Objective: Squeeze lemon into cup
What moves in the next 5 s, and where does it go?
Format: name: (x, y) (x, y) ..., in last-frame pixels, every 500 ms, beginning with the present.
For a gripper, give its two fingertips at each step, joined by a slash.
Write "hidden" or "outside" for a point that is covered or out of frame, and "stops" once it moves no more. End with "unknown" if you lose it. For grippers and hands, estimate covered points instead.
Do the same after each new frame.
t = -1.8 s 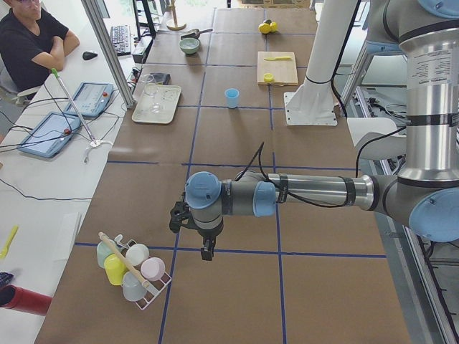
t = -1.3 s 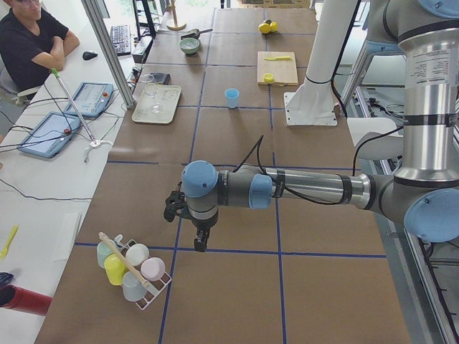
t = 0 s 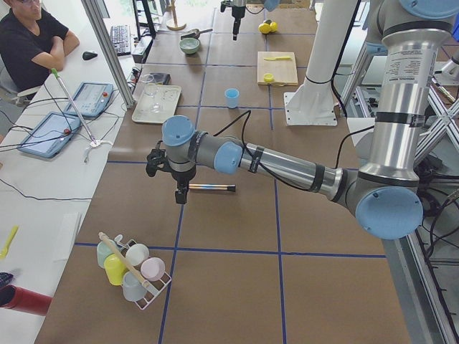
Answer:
robot's left gripper: (184, 202)/(189, 180) (184, 190)/(188, 169) (188, 184)/(191, 164) stops
robot's right gripper: (235, 41)/(237, 35) (250, 57)/(252, 50) (260, 68)/(261, 61) (265, 77)/(265, 69) (266, 79)/(266, 71) (267, 81)/(267, 72) (268, 81)/(267, 73) stops

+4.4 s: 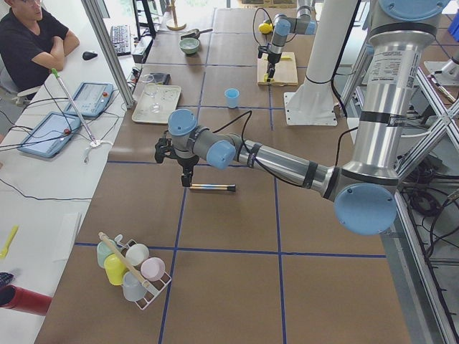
yellow lemon slice: (269, 77) (269, 77) (269, 77) (266, 74) (262, 69) (254, 69) (246, 72) (238, 80) (231, 88) hidden hidden
robot's right gripper: (268, 82)/(268, 76) (268, 82)/(267, 76) (267, 81)/(267, 76) (267, 79)/(266, 74) (262, 69)/(262, 65) (257, 66)/(258, 63) (242, 74)/(243, 70) (228, 86)/(230, 82) (230, 90)/(232, 85) (231, 91)/(233, 85) (230, 90)/(234, 81)

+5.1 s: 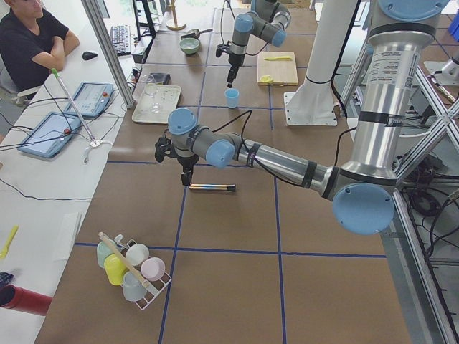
steel muddler with black tip: (212, 187) (212, 187) (212, 187) (212, 187) (212, 187) (212, 187) (210, 185) (208, 184) (206, 182) (198, 158) (190, 128)
robot's left gripper: (189, 183)/(193, 163) (199, 172)/(201, 153) (208, 178)/(209, 161) (209, 187)/(212, 171) (210, 190)/(213, 174) (206, 194)/(209, 178) (205, 195)/(208, 180) (206, 193)/(208, 183) (202, 189)/(203, 184) (192, 166)/(194, 161) (183, 131)/(185, 127)
robot's right gripper: (230, 88)/(234, 80) (222, 74)/(226, 66) (212, 49)/(215, 42) (210, 34)/(212, 28) (209, 31)/(211, 26) (209, 31)/(211, 26) stops

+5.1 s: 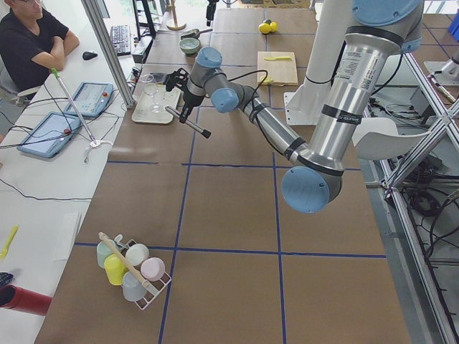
steel muddler with black tip: (188, 122) (197, 105) (206, 89) (215, 72) (220, 72) (223, 73) (224, 70) (224, 70) (224, 73) (223, 76) (223, 77)
robot's left gripper: (182, 124)/(184, 119) (190, 95)/(193, 91) (203, 77)/(205, 73) (210, 70)/(212, 67) (218, 74)/(220, 71) (220, 71)/(221, 68) (221, 68)/(223, 64) (221, 69)/(223, 65) (220, 73)/(222, 70) (220, 76)/(222, 73) (220, 77)/(222, 74)

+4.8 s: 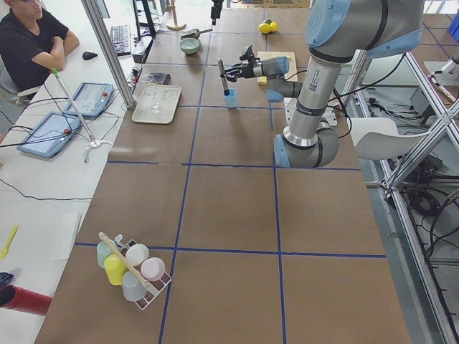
steel muddler with black tip: (223, 77) (223, 78) (225, 80) (226, 83) (225, 83) (218, 78) (210, 72) (206, 85) (206, 119) (205, 152) (220, 173)
robot's left gripper: (220, 77)/(222, 73) (220, 77)/(222, 73) (223, 79)/(225, 76) (224, 82)/(226, 79) (224, 82)/(226, 79) (221, 70)/(223, 67) (211, 63)/(214, 60) (196, 84)/(199, 81) (190, 124)/(193, 120) (197, 154)/(199, 150) (214, 176)/(216, 172)
robot's right gripper: (214, 26)/(219, 20) (214, 26)/(219, 20) (215, 26)/(219, 20) (215, 26)/(219, 20) (215, 26)/(219, 20) (215, 26)/(220, 20) (215, 24)/(219, 18) (216, 19)/(219, 13) (222, 11)/(223, 5) (230, 6)/(229, 0) (233, 6)/(232, 1)

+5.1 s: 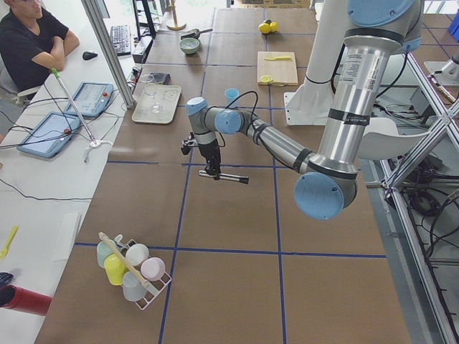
steel muddler with black tip: (224, 177) (225, 185) (227, 192) (227, 193) (226, 194) (226, 196) (226, 196) (226, 196) hidden hidden hidden
robot's left gripper: (217, 180)/(218, 176) (221, 194)/(222, 189) (221, 196)/(222, 191) (220, 199)/(222, 192) (213, 197)/(218, 182) (191, 178)/(196, 161) (170, 190)/(180, 171) (172, 225)/(183, 202) (188, 247)/(199, 221) (189, 252)/(197, 226) (189, 252)/(197, 226)

